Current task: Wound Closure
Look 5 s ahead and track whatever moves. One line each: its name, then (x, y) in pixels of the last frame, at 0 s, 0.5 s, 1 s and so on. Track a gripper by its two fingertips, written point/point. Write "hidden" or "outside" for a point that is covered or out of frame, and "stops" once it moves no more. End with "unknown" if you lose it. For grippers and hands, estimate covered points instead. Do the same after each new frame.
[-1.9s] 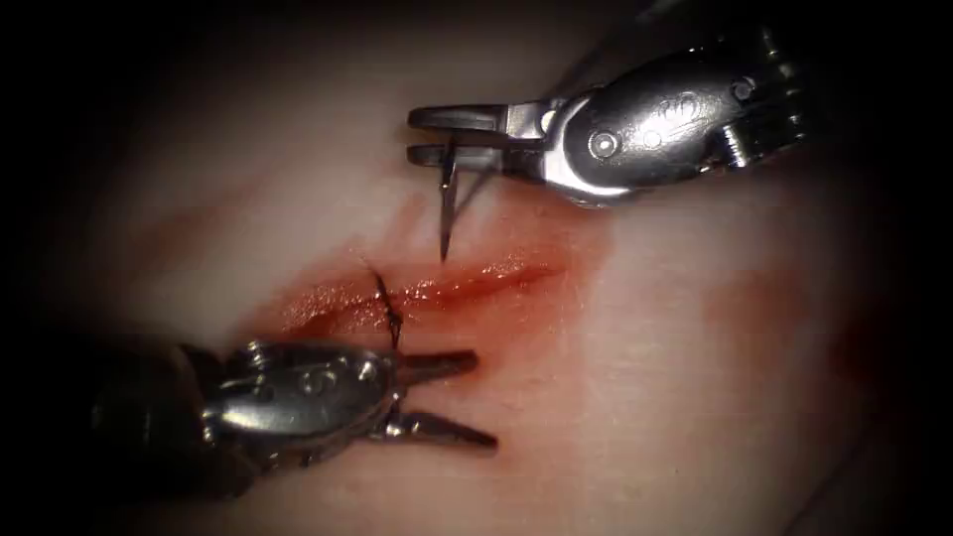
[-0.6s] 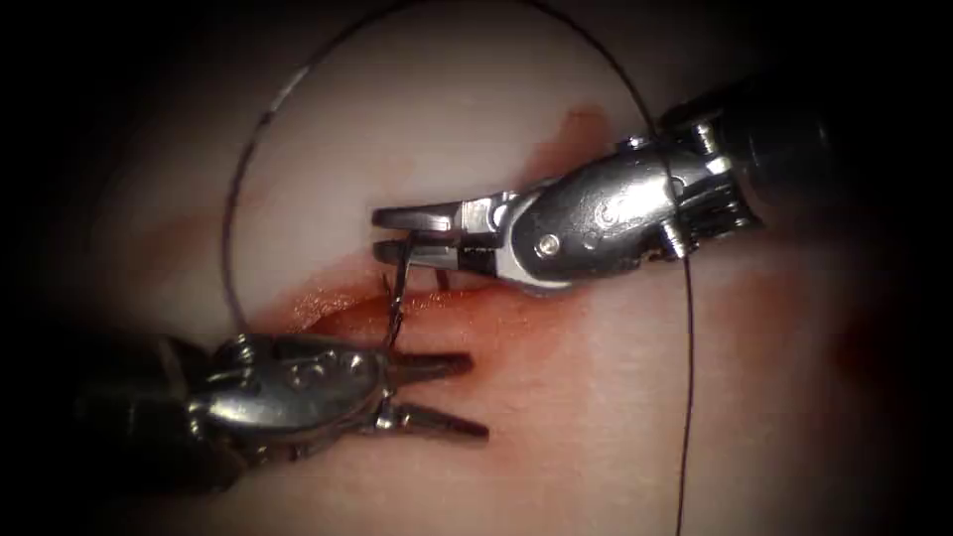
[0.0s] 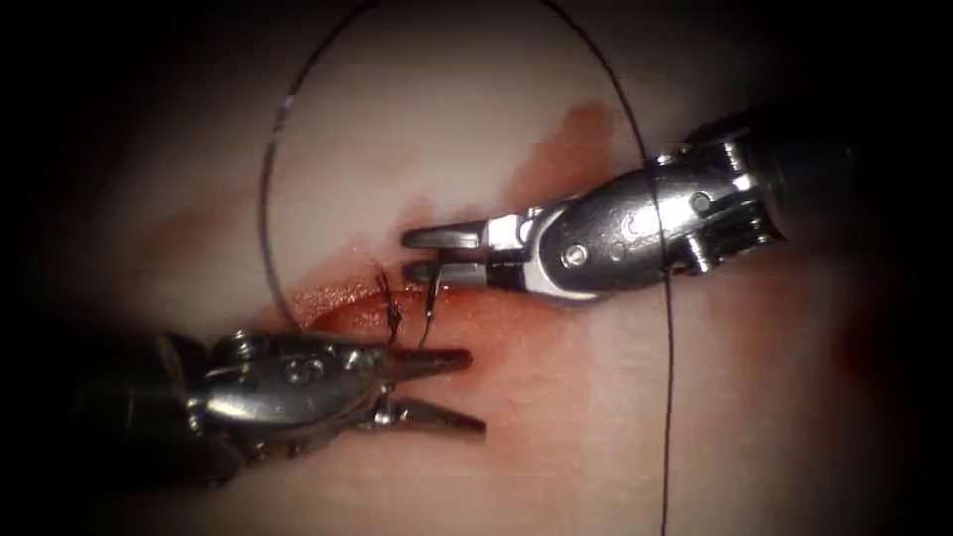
curved suture needle: (432, 298) (411, 247) (423, 229) (435, 211) (447, 194) (443, 185) (445, 179) (439, 181) (432, 196) (438, 234) (450, 284)
black suture thread: (566, 22) (536, 164) (571, 174) (606, 184) (640, 194) (649, 202) (561, 235) (548, 253) (576, 253) (568, 250) (558, 246)
right gripper: (404, 238)/(404, 271) (380, 185)/(381, 219) (384, 166)/(384, 200) (388, 148)/(387, 181) (392, 130)/(390, 162) (395, 111)/(390, 139) (400, 102)/(394, 127) (395, 111)/(389, 132) (387, 133)/(382, 152) (389, 174)/(385, 194) (396, 226)/(393, 247)

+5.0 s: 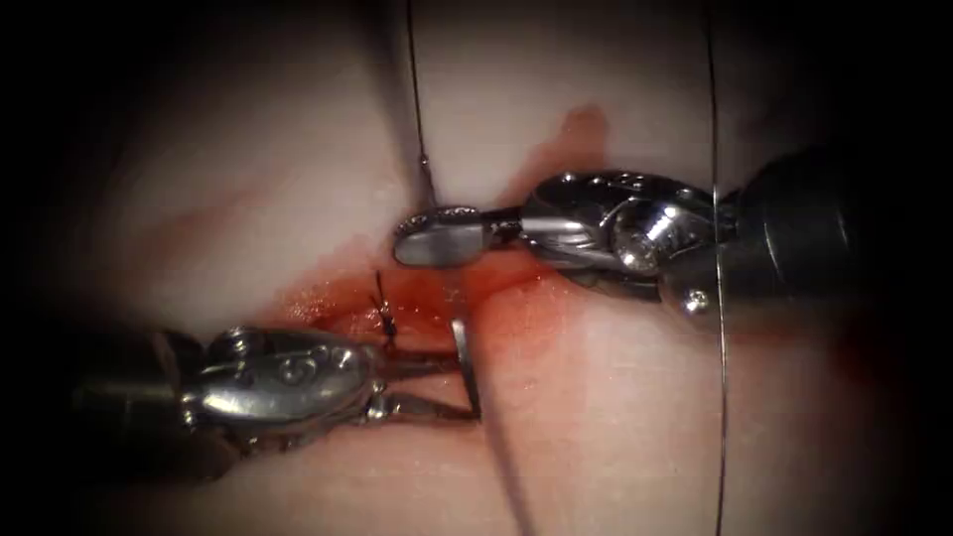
curved suture needle: (450, 284) (442, 268) (442, 264) (449, 272) (456, 280) (463, 289) (464, 313) (464, 337) (472, 369) (491, 411) (461, 195)
black suture thread: (558, 246) (529, 253) (521, 253) (524, 256) (526, 258) (529, 261) (523, 263) (517, 266) (516, 261) (520, 242) (590, 148)
left gripper: (463, 362)/(478, 417) (462, 359)/(474, 415) (463, 360)/(475, 415) (477, 347)/(489, 417) (491, 333)/(504, 418) (505, 320)/(518, 420) (507, 339)/(518, 413) (509, 358)/(518, 406) (522, 387)/(529, 421) (550, 432)/(555, 468) (535, 226)/(543, 271)
right gripper: (396, 226)/(393, 247) (402, 164)/(386, 228) (377, 144)/(359, 216) (412, 143)/(398, 207) (447, 141)/(437, 199) (482, 140)/(476, 191) (485, 143)/(480, 193) (488, 146)/(483, 196) (497, 159)/(494, 210) (513, 186)/(517, 241) (518, 225)/(524, 284)

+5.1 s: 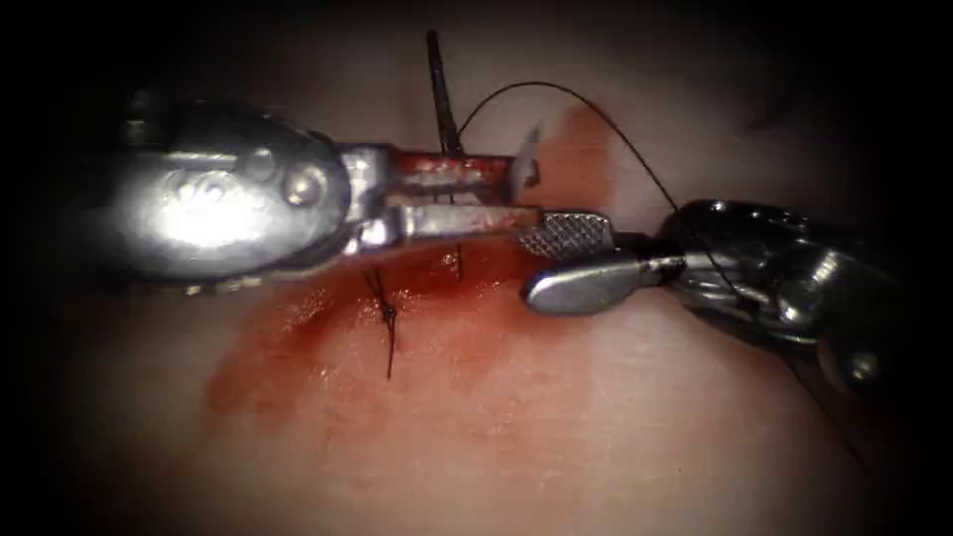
curved suture needle: (453, 138) (451, 245) (450, 352) (451, 397) (452, 402) (454, 407) (470, 388) (490, 364) (510, 329) (524, 267) (527, 263)
black suture thread: (608, 125) (524, 188) (441, 252) (409, 278) (411, 280) (412, 282) (408, 268) (402, 250) (398, 236) (400, 242) (397, 247)
left gripper: (530, 173)/(539, 219) (519, 285)/(524, 327) (508, 397)/(509, 436) (506, 445)/(506, 483) (512, 450)/(512, 488) (517, 455)/(517, 493) (504, 422)/(494, 507) (487, 379)/(464, 523) (462, 349)/(434, 515) (418, 353)/(414, 414) (424, 312)/(424, 341)
right gripper: (518, 234)/(524, 293) (495, 267)/(506, 320) (472, 300)/(487, 347) (454, 316)/(469, 359) (439, 320)/(451, 362) (424, 325)/(434, 366) (433, 306)/(441, 337) (448, 281)/(455, 301) (466, 242)/(471, 255) (490, 164)/(494, 186) (493, 156)/(497, 180)

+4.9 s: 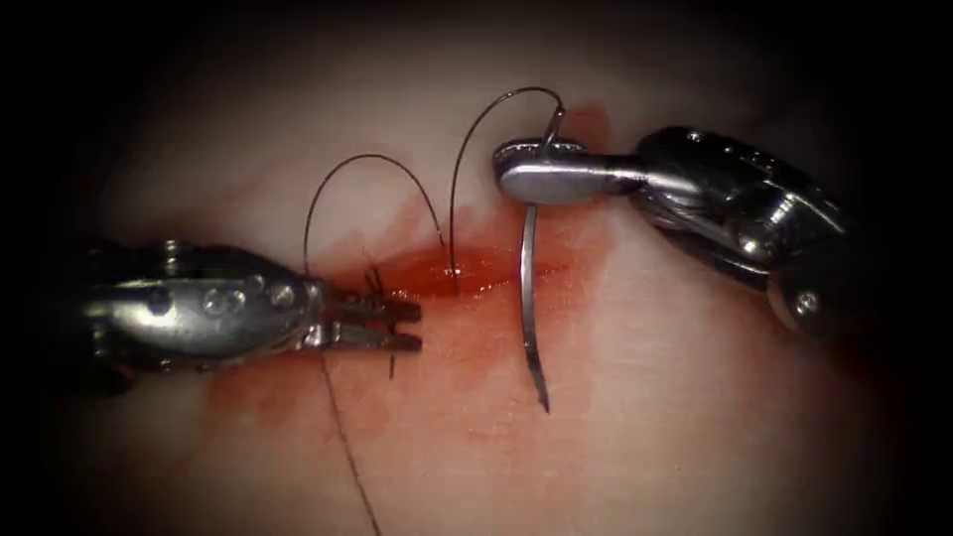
curved suture needle: (529, 262) (523, 268) (512, 256) (510, 252) (509, 255) (500, 233) (476, 206) (459, 215) (461, 217) (459, 221) (456, 225)
black suture thread: (396, 246) (399, 253) (402, 236) (411, 215) (423, 229) (432, 235) (412, 216) (385, 207) (377, 216) (368, 228) (360, 241)
left gripper: (420, 311)/(420, 344) (442, 316)/(442, 329) (456, 302)/(453, 313) (476, 288)/(471, 299) (474, 289)/(466, 300) (467, 303)/(453, 315) (455, 311)/(438, 328) (445, 324)/(432, 349) (453, 346)/(447, 377) (451, 363)/(448, 396) (448, 380)/(446, 413)
right gripper: (494, 155)/(499, 179) (487, 162)/(490, 186) (483, 150)/(483, 174) (484, 145)/(483, 171) (482, 148)/(482, 175) (476, 121)/(473, 147) (450, 94)/(442, 119) (424, 109)/(416, 135) (426, 109)/(418, 137) (423, 116)/(416, 145) (420, 126)/(414, 154)

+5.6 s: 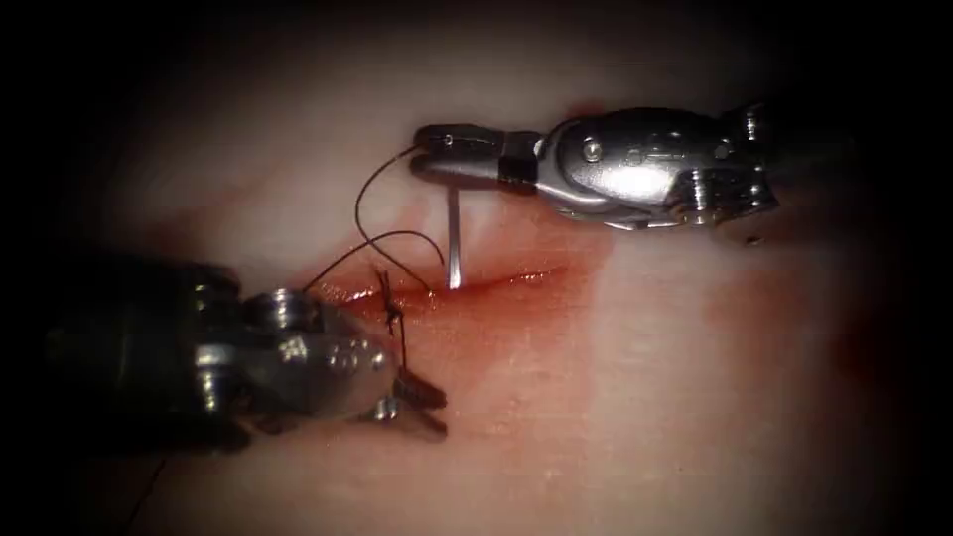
curved suture needle: (453, 229) (454, 224) (447, 223) (444, 222) (442, 221) (437, 232) (437, 241) (446, 273) (460, 325) (456, 298) (454, 302)
black suture thread: (350, 256) (351, 249) (347, 247) (352, 235) (364, 222) (364, 218) (360, 216) (351, 214) (337, 213) (366, 211) (372, 216)
left gripper: (444, 400)/(444, 433) (448, 374)/(450, 408) (448, 370)/(450, 404) (443, 373)/(445, 405) (441, 378)/(444, 407) (442, 384)/(444, 409) (436, 386)/(439, 409) (431, 381)/(434, 403) (427, 371)/(430, 395) (479, 342)/(481, 432) (502, 323)/(506, 354)
right gripper: (415, 137)/(411, 165) (413, 129)/(410, 158) (406, 127)/(401, 154) (404, 125)/(399, 152) (400, 124)/(395, 152) (391, 133)/(386, 162) (386, 146)/(382, 174) (396, 185)/(389, 226) (412, 241)/(402, 304) (542, 167)/(543, 226) (505, 185)/(502, 244)

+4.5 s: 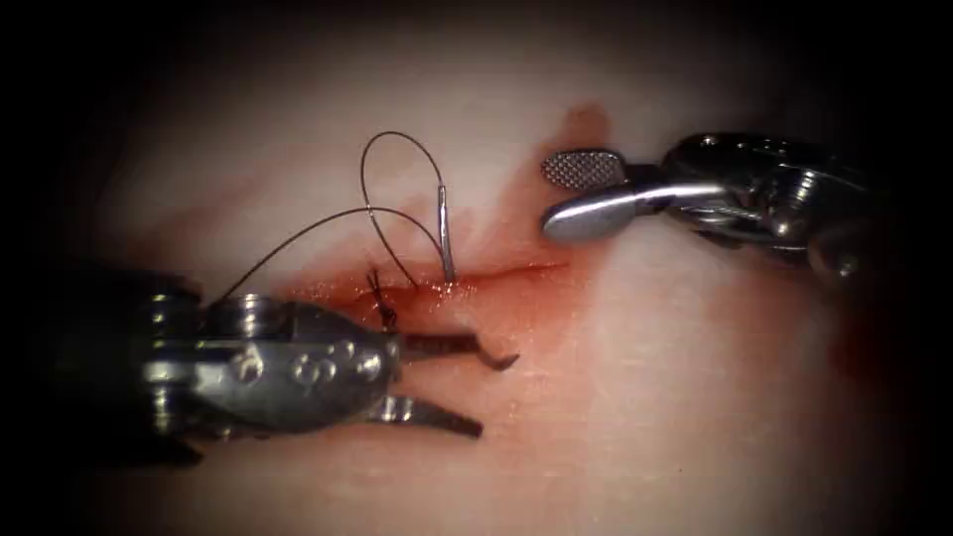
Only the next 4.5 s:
curved suture needle: (456, 298) (454, 302) (485, 394) (510, 488) (485, 442) (431, 310) (384, 207) (351, 212) (327, 216) (356, 248)
black suture thread: (366, 211) (372, 216) (379, 233) (367, 248) (370, 237) (388, 210) (399, 204) (377, 237) (358, 228) (369, 216)
left gripper: (479, 342)/(481, 432) (502, 323)/(506, 354) (534, 406)/(538, 435) (560, 501)/(563, 513) (533, 466)/(535, 480) (474, 350)/(477, 387) (420, 261)/(426, 316) (374, 270)/(385, 323) (344, 278)/(354, 331) (380, 313)/(389, 366)
right gripper: (542, 167)/(543, 226) (505, 185)/(502, 244) (507, 176)/(504, 237) (509, 177)/(507, 239) (492, 207)/(491, 277) (464, 255)/(464, 339) (442, 295)/(443, 390) (465, 294)/(466, 388) (468, 292)/(471, 384) (454, 337)/(454, 389)

